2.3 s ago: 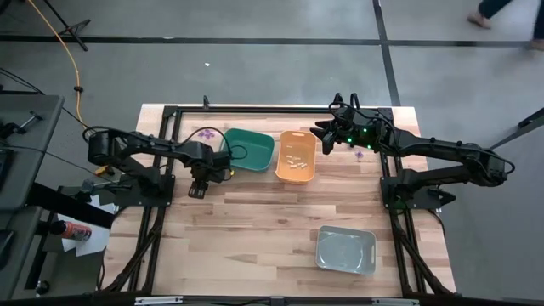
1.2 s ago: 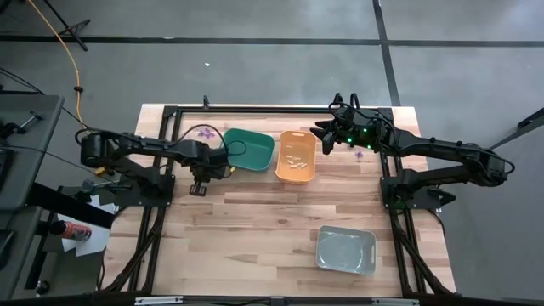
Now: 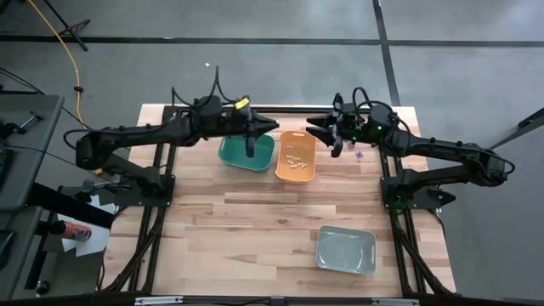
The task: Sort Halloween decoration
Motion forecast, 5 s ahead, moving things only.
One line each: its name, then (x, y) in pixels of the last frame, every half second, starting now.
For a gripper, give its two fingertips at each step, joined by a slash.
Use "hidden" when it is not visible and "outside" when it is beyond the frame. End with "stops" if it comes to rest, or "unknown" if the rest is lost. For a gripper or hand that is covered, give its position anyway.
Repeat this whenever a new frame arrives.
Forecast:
small white toy bone: (279, 125) hidden hidden hidden hidden hidden (292, 169) stops
robot's left gripper: (279, 124)/(279, 124) (282, 121)/(282, 121) (301, 147)/(301, 147) (298, 164)/(298, 164) (298, 156)/(299, 160) (276, 104)/(279, 111) (252, 119)/(253, 125) (256, 125)/(257, 131) (255, 126)/(257, 132) (254, 131)/(256, 136) (254, 131)/(256, 136)
robot's right gripper: (307, 127)/(307, 120) (307, 126)/(307, 119) (310, 120)/(310, 112) (310, 120)/(310, 112) (310, 120)/(310, 112) (309, 114)/(310, 107) (309, 117)/(311, 109) (309, 118)/(311, 111) (333, 125)/(341, 125) (344, 140)/(352, 141) (342, 142)/(350, 140)

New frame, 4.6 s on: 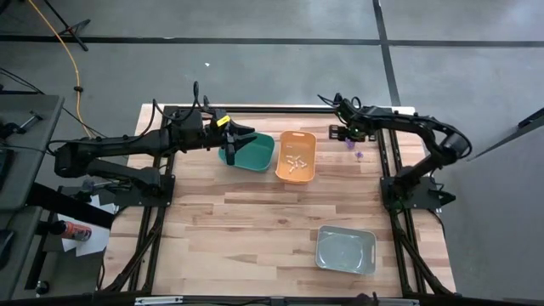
purple toy spider: (349, 140) hidden hidden hidden hidden hidden hidden hidden hidden (290, 123) (271, 132)
robot's left gripper: (254, 131)/(256, 136) (254, 130)/(256, 136) (254, 128)/(256, 134) (254, 128)/(256, 134) (254, 128)/(256, 134) (254, 128)/(256, 134) (254, 130)/(256, 135) (245, 118)/(247, 123) (241, 109)/(244, 115) (241, 108)/(243, 113) (233, 95)/(235, 101)
robot's right gripper: (342, 138)/(350, 139) (341, 140)/(349, 138) (350, 141)/(357, 136) (348, 139)/(352, 134) (349, 140)/(352, 136) (349, 141)/(352, 137) (351, 140)/(352, 139) (344, 129)/(344, 129) (303, 116)/(303, 116) (292, 122)/(292, 122) (276, 125)/(276, 125)

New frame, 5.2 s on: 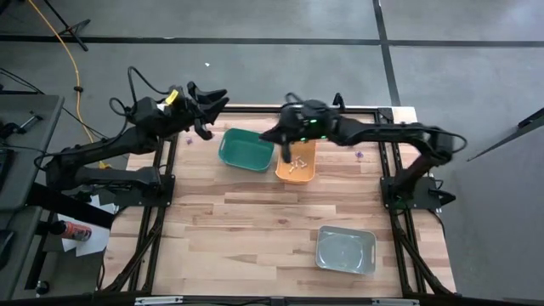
purple toy spider: (259, 139) hidden hidden hidden (252, 155) stops
robot's left gripper: (227, 91)/(229, 98) (230, 97)/(232, 103) (232, 101)/(234, 107) (232, 101)/(234, 107) (232, 102)/(235, 108) (234, 106)/(237, 113) (243, 122)/(244, 128) (245, 126)/(246, 133) (218, 101)/(224, 104) (200, 131)/(207, 131) (203, 136)/(208, 134)
robot's right gripper: (260, 138)/(260, 138) (249, 146)/(249, 146) (250, 151)/(250, 151) (249, 153)/(251, 146) (278, 138)/(280, 128) (306, 140)/(310, 132) (299, 133)/(299, 122) (299, 131)/(299, 120) stops

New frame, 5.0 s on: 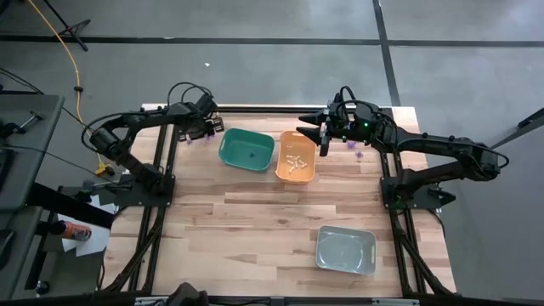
purple toy spider: (207, 136) (207, 136) (207, 136) hidden hidden hidden (227, 108) (239, 123) (243, 119) hidden hidden
robot's left gripper: (203, 136)/(208, 134) (202, 136)/(208, 134) (204, 136)/(207, 135) (206, 137)/(207, 137) (208, 136)/(208, 136) (201, 117)/(201, 117) (226, 102)/(226, 103) (240, 127)/(240, 127) (243, 115)/(243, 115) (245, 129)/(245, 130) (242, 149)/(243, 149)

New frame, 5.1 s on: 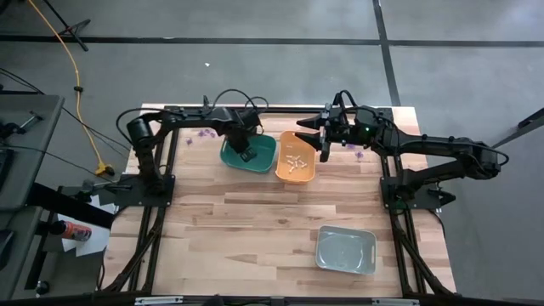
robot's left gripper: (241, 149)/(242, 150) (239, 146)/(239, 147) (236, 144)/(239, 147) (258, 108)/(260, 113) (261, 132)/(261, 138) (261, 132)/(261, 137) stops
robot's right gripper: (296, 133)/(297, 123) (296, 134)/(297, 124) (296, 134)/(297, 124) (296, 134)/(297, 124) (296, 134)/(297, 123) (296, 134)/(297, 123) (319, 117)/(327, 114) (348, 140)/(357, 142) (351, 140)/(359, 143) (352, 143)/(356, 144) (353, 144)/(353, 144)

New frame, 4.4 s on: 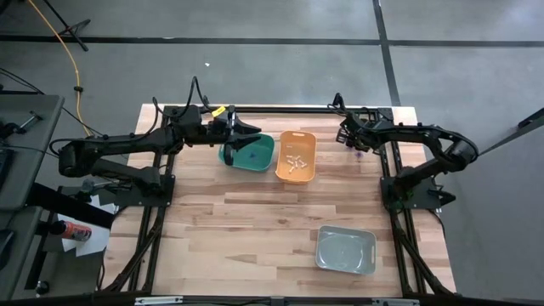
purple toy spider: hidden hidden hidden (327, 121) (312, 128) (306, 131) (294, 133) hidden hidden hidden hidden
robot's left gripper: (261, 131)/(261, 136) (261, 128)/(261, 133) (257, 120)/(258, 125) (256, 115)/(257, 120) (258, 123)/(259, 129) (259, 124)/(259, 129) (256, 116)/(256, 122) (242, 107)/(241, 113) (245, 110)/(245, 116) stops
robot's right gripper: (352, 143)/(356, 145) (353, 143)/(354, 144) (349, 141)/(349, 141) (326, 119)/(326, 119) (311, 132)/(311, 132) (311, 133)/(311, 133) (284, 135)/(284, 135) (259, 147)/(259, 147) (259, 154)/(259, 154) (259, 154)/(259, 154) (254, 153)/(256, 146)

